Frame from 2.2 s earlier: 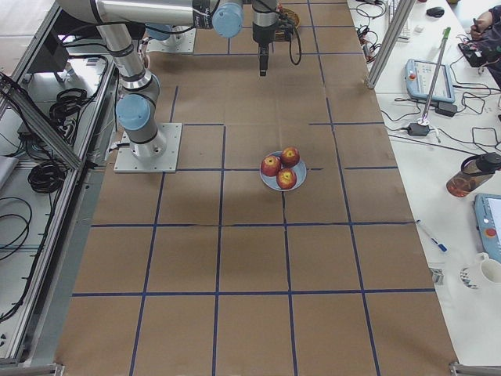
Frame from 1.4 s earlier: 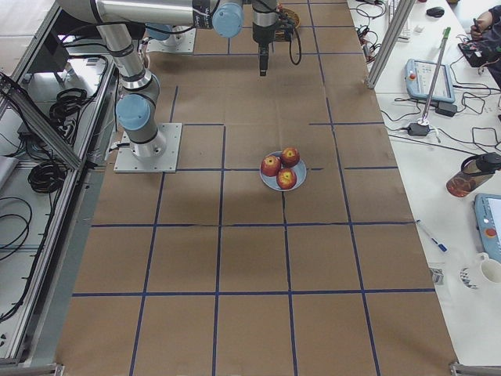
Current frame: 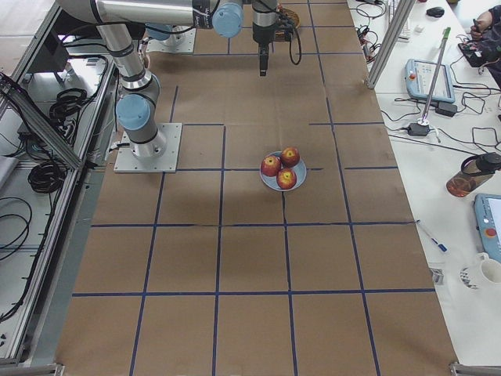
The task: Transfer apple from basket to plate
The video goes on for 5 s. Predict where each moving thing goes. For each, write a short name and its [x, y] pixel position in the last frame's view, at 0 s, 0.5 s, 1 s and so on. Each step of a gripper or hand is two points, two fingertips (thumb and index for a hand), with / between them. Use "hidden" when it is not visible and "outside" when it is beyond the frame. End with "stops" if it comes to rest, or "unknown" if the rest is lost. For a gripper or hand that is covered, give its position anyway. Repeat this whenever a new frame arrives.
human hand: [475, 27]/[472, 31] [470, 15]/[466, 20] [458, 7]/[454, 8] [454, 4]/[449, 3] [453, 4]/[449, 2] [453, 5]/[449, 2] [452, 5]/[449, 2] outside outside outside outside
robot's left gripper: outside outside outside/[261, 1] [272, 1]/[267, 9] [275, 7]/[270, 14] [278, 13]/[273, 21] [281, 18]/[277, 26] [279, 22]/[275, 29] [276, 26]/[272, 32] [275, 26]/[272, 31] [277, 19]/[275, 24]

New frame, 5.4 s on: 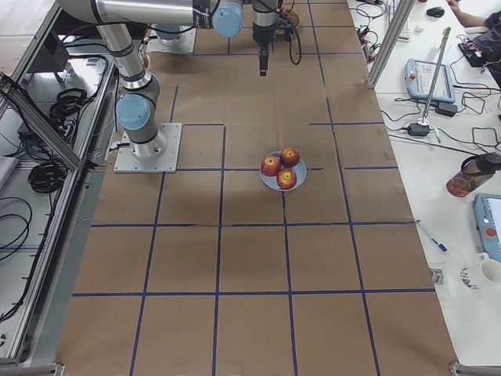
red-yellow apple: hidden hidden hidden [277, 51] [278, 65] [278, 71] [279, 75] [279, 80] stops
human hand: [452, 2]/[449, 1] outside outside outside outside outside outside [472, 35]/[471, 40] [474, 41]/[478, 46] outside outside
robot's left gripper: [279, 16]/[277, 21] [279, 27]/[277, 33] [276, 38]/[275, 44] [276, 52]/[275, 58] [277, 66]/[277, 72] [281, 76]/[280, 83] [278, 79]/[277, 86] [280, 72]/[279, 84] [279, 34]/[279, 46] outside/[266, 5] outside

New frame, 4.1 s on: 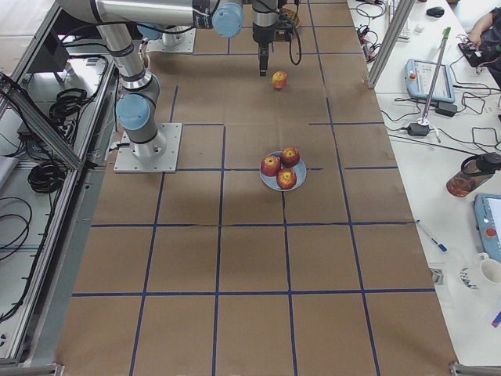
red-yellow apple: [279, 80] [279, 80] [279, 80] [279, 80] [279, 80] [279, 80] [282, 79] [283, 80] [283, 87] [284, 112] [285, 138]
robot's left gripper: [278, 29]/[278, 40] outside/[265, 2] outside outside outside outside outside stops
robot's right gripper: [263, 61]/[263, 76] [263, 60]/[263, 75] [268, 58]/[266, 73] [276, 52]/[274, 66] [281, 63]/[280, 76] [282, 74]/[281, 86] [283, 78]/[283, 85] [286, 70]/[286, 78] [284, 92]/[285, 100] [281, 124]/[283, 134] [283, 145]/[286, 155]

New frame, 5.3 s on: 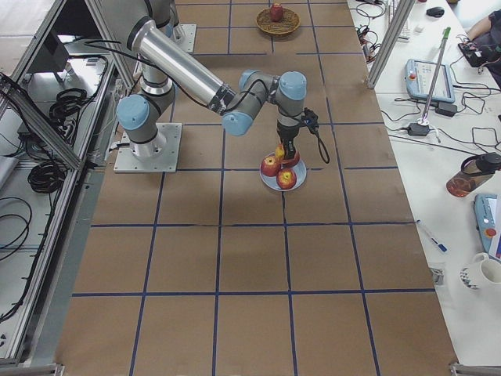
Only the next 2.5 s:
robot's right gripper: [283, 150]/[286, 160] [279, 156]/[281, 166] [281, 149]/[284, 167] [288, 137]/[292, 155] [286, 97]/[290, 115] [272, 65]/[273, 81]

